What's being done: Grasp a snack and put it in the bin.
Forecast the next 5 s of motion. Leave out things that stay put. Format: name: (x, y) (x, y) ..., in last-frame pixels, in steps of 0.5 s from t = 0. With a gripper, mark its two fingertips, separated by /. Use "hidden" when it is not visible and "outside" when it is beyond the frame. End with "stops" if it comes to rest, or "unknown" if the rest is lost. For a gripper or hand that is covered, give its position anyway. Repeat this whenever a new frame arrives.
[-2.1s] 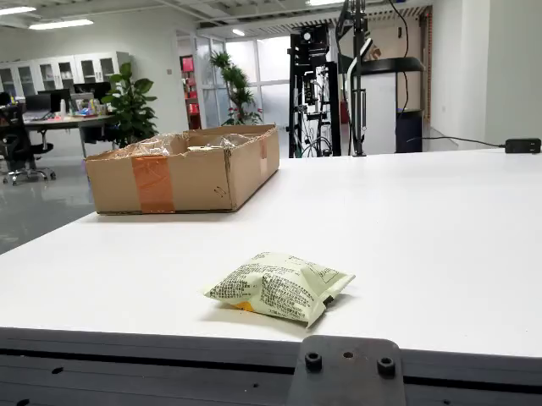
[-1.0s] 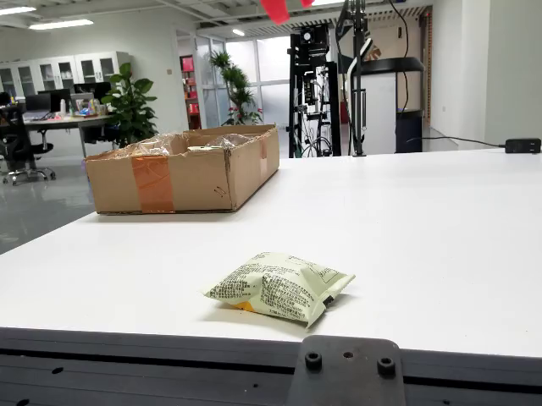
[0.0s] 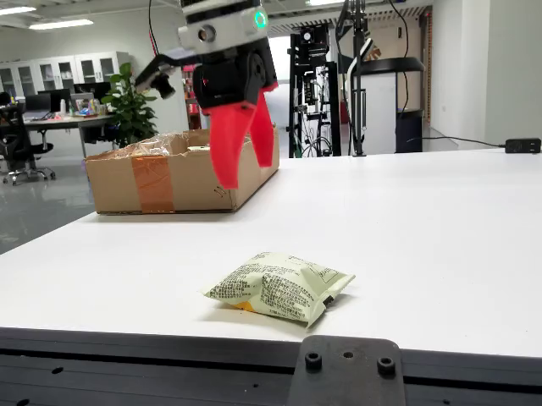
pale green snack bag: (279, 287) (279, 287) (279, 288) (280, 285) (289, 269) (288, 189) (262, 98) (223, 66) (188, 61) (177, 62) (181, 83)
red two-finger gripper: (229, 188)/(266, 166) (259, 259)/(294, 225) (264, 284)/(301, 245) (258, 301)/(293, 259) (279, 293)/(300, 257) (286, 217)/(298, 189) (265, 123)/(272, 104) (228, 87)/(233, 73) (194, 77)/(198, 67) (182, 79)/(187, 69) (185, 100)/(190, 90)

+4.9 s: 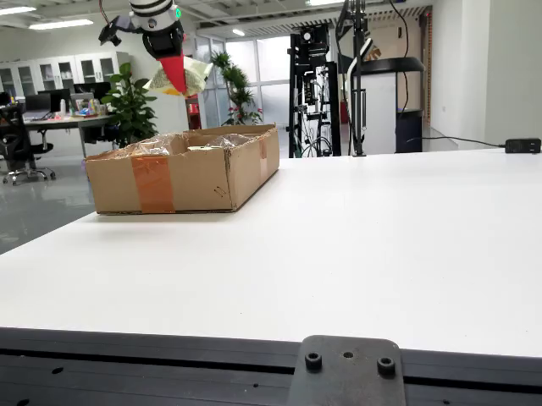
pale green snack bag: (179, 76) (189, 109) (190, 148) stops
red two-finger gripper: (183, 94)/(188, 84) (191, 123)/(196, 115) (189, 133)/(198, 129) (225, 101)/(233, 88) (258, 50)/(264, 44) outside outside outside (281, 9)/(289, 7) (288, 4)/(294, 3) (292, 2)/(297, 1)

